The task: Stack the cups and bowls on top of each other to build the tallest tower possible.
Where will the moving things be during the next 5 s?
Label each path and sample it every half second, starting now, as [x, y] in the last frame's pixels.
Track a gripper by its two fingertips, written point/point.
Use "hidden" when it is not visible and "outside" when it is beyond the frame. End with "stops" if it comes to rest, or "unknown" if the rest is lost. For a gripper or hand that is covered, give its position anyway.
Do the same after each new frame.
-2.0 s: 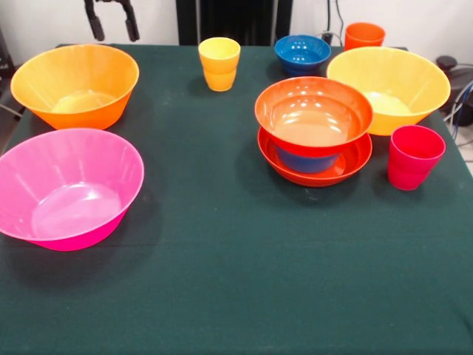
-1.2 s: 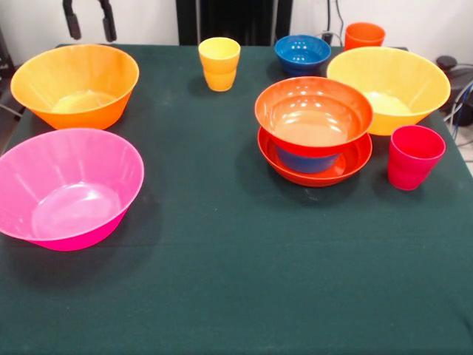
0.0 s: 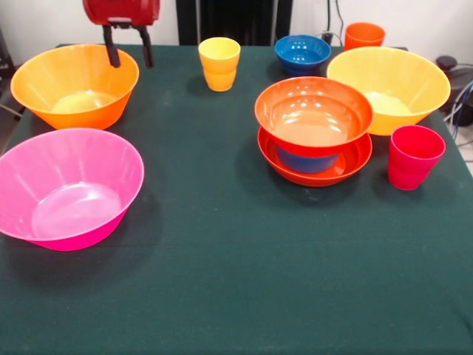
large orange bowl: [75, 87] [75, 87] [75, 87] [75, 87] [75, 87] [75, 87] [75, 87] [75, 87] [75, 87] [68, 87] [63, 87]
gripper: [151, 68]/[126, 67] [158, 73]/[134, 72] [150, 74]/[128, 72] [142, 73]/[120, 71] [141, 77]/[120, 74] [146, 83]/[125, 80] [145, 85]/[124, 82] [144, 84]/[123, 81] [143, 83]/[122, 80] [135, 82]/[127, 81] [127, 84]/[123, 83]

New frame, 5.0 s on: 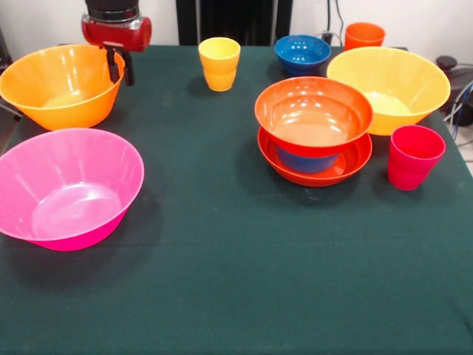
large orange bowl: [63, 87] [57, 85] [62, 65] [63, 40] [81, 28] [107, 19] [166, 6] [213, 3] [259, 9] [292, 26] [302, 41]
gripper: [127, 84]/[123, 83] [121, 81]/[116, 80] [91, 50]/[91, 50] [89, 12]/[89, 12] outside outside outside outside outside outside outside

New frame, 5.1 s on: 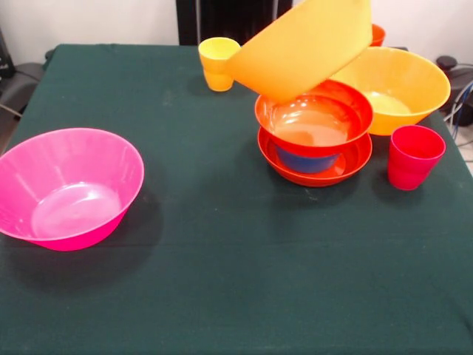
large orange bowl: [305, 46] [313, 52] [314, 55] [311, 54] [304, 53] [293, 47] [279, 38] [267, 34] [259, 34] [259, 45] [261, 43]
gripper: outside [374, 2]/[374, 2] [370, 3]/[370, 3] [368, 2]/[368, 2] [359, 3]/[359, 3] [351, 0]/[351, 0] [330, 3]/[330, 3] [308, 4]/[308, 4] [296, 16]/[296, 16] [293, 23]/[293, 23] [294, 21]/[294, 21]

